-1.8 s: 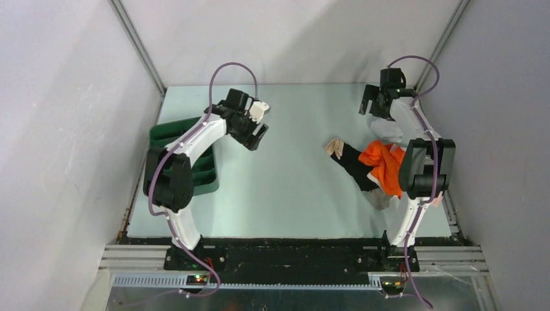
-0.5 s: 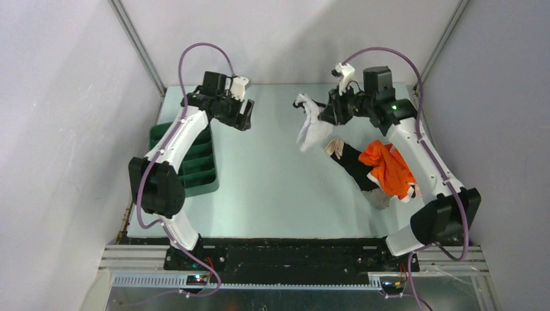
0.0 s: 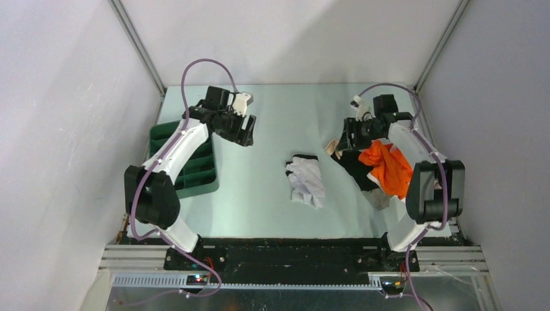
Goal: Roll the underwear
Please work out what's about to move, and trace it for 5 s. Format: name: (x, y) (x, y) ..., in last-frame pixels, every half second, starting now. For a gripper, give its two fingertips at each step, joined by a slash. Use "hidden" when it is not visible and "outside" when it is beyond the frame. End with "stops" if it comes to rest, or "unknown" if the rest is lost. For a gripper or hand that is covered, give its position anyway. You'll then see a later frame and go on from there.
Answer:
white underwear with black trim: (305, 180) (305, 180) (307, 179) (308, 179) (308, 179) (308, 179) (310, 170) (307, 139) (300, 156) (287, 165) (279, 163)
robot's left gripper: (236, 136)/(252, 143) (240, 141)/(256, 146) (253, 161)/(260, 180) (308, 181)/(302, 197) (321, 193)/(316, 199) (315, 197)/(314, 199) (317, 152)/(317, 152) (310, 109)/(310, 109) (304, 122)/(304, 122) (279, 121)/(279, 121) (257, 131)/(257, 131)
robot's right gripper: (336, 150)/(345, 150) (319, 196)/(331, 188) (324, 190)/(329, 188) (334, 166)/(346, 166) (343, 168)/(353, 172) (345, 166)/(355, 171) (349, 166)/(358, 169) (341, 157)/(351, 156) (332, 172)/(344, 164) (315, 188)/(320, 177) (283, 189)/(283, 182)

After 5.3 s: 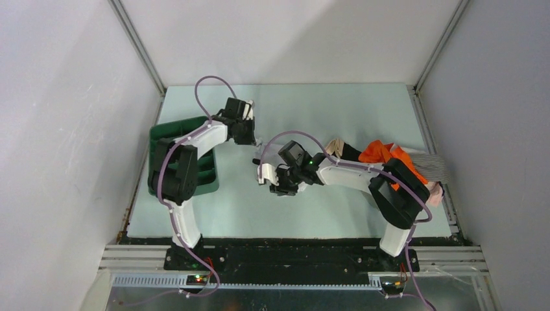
white underwear with black trim: (281, 166) (281, 166) (281, 165) (278, 161) (281, 172) (284, 182) (286, 189) (284, 173) stops
robot's left gripper: (255, 143)/(255, 143) (253, 141)/(253, 141) (253, 141)/(253, 141) (244, 134)/(244, 134) (242, 127)/(242, 127) (243, 173)/(243, 173) (248, 163)/(248, 163) (246, 149)/(248, 149) stops
robot's right gripper: (278, 194)/(278, 188) (283, 200)/(281, 195) (280, 199)/(279, 197) (285, 176)/(285, 176) (306, 144)/(306, 144) (324, 176)/(324, 176) (321, 159)/(321, 159) (319, 141)/(319, 141) (318, 139)/(320, 139) (316, 163)/(316, 163) (319, 169)/(319, 169)

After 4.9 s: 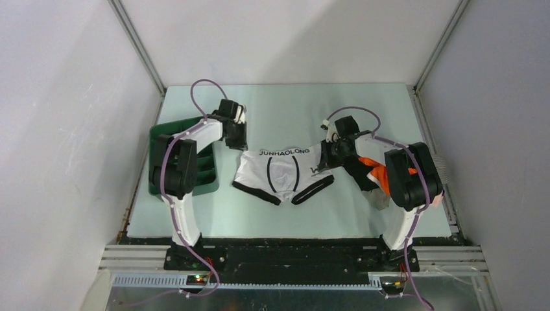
robot's left gripper: (244, 149)/(247, 149) (244, 152)/(244, 152) (238, 155)/(238, 155) (244, 152)/(244, 152) (241, 154)/(241, 154) (240, 159)/(240, 159) (240, 157)/(240, 157) (229, 151)/(229, 151) (236, 134)/(236, 134) (260, 122)/(260, 122) (280, 126)/(280, 126)
robot's right gripper: (318, 170)/(318, 170) (319, 167)/(320, 167) (306, 155)/(308, 154) (245, 182)/(245, 178) (232, 194)/(233, 186) (232, 195)/(233, 188) (232, 190)/(232, 190) (229, 188)/(229, 188) (250, 174)/(250, 174) (274, 162)/(274, 162) (293, 167)/(293, 167)

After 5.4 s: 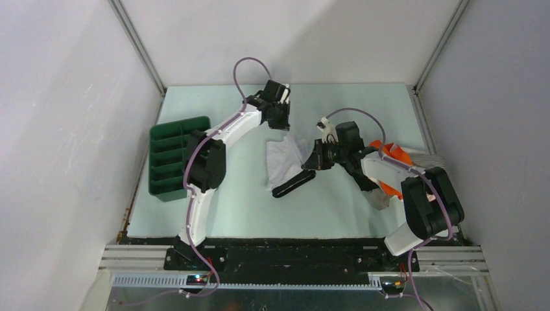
robot's left gripper: (288, 128)/(288, 128) (290, 127)/(290, 127) (299, 136)/(299, 136) (305, 132)/(315, 132) (273, 148)/(281, 149) (283, 182)/(284, 183) (264, 181)/(264, 181) (257, 146)/(262, 150) (261, 168)/(265, 170) (256, 140)/(260, 144) (252, 148)/(261, 155)
robot's right gripper: (303, 167)/(303, 167) (306, 169)/(306, 169) (310, 175)/(310, 175) (321, 175)/(327, 177) (313, 146)/(324, 149) (318, 150)/(321, 151) (318, 156)/(320, 156) (312, 143)/(317, 143) (314, 148)/(316, 148) (307, 160)/(309, 160) (311, 151)/(316, 142)

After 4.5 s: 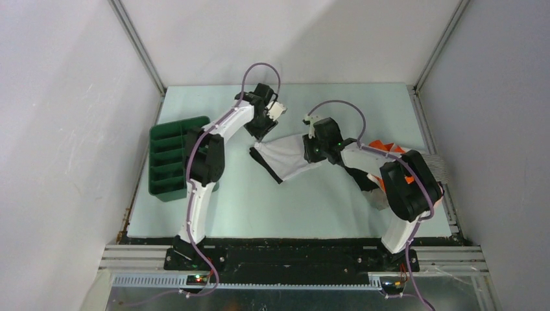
white underwear with black trim: (289, 157) (289, 157) (289, 157) (289, 158) (293, 166) (296, 173) (296, 173) (296, 174) (298, 177) (300, 180) (302, 182)
robot's left gripper: (254, 135)/(260, 141) (255, 154)/(263, 162) (259, 165)/(267, 172) (258, 164)/(266, 172) (265, 170)/(269, 180) (279, 185)/(281, 194) (279, 189)/(279, 196) (283, 190)/(283, 190) (282, 196)/(282, 196) (281, 203)/(281, 203) (284, 184)/(284, 184)
robot's right gripper: (306, 157)/(310, 155) (314, 158)/(316, 147) (320, 170)/(316, 160) (318, 164)/(318, 164) (319, 194)/(319, 194) (319, 197)/(319, 197) (319, 197)/(319, 197) (320, 196)/(320, 196) (324, 200)/(324, 200) (326, 208)/(326, 208) (325, 197)/(325, 197)

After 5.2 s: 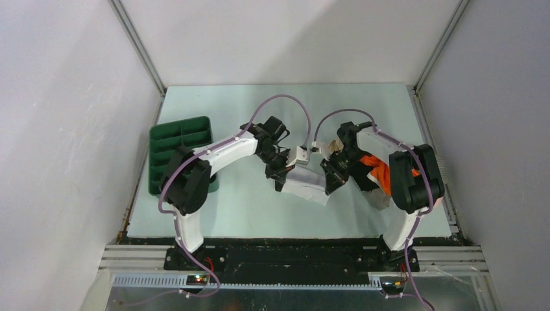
white underwear with black trim: (303, 183) (303, 178) (303, 173) (302, 168) (301, 162) (301, 162) (302, 164) (300, 167) (297, 172) (295, 174) (293, 177)
robot's left gripper: (284, 182)/(284, 182) (295, 162)/(295, 162) (296, 156)/(296, 156) (294, 151)/(294, 151) (278, 128)/(288, 139) (269, 142)/(283, 146) (269, 161)/(282, 162) (277, 140)/(288, 142) (249, 129)/(268, 128) (266, 187)/(276, 185) (266, 190)/(277, 188)
robot's right gripper: (326, 193)/(326, 193) (329, 189)/(329, 189) (329, 183)/(329, 183) (327, 176)/(327, 176) (326, 160)/(334, 159) (317, 160)/(326, 154) (319, 167)/(322, 166) (309, 187)/(312, 187) (312, 169)/(324, 169) (307, 185)/(315, 186) (295, 194)/(307, 195)

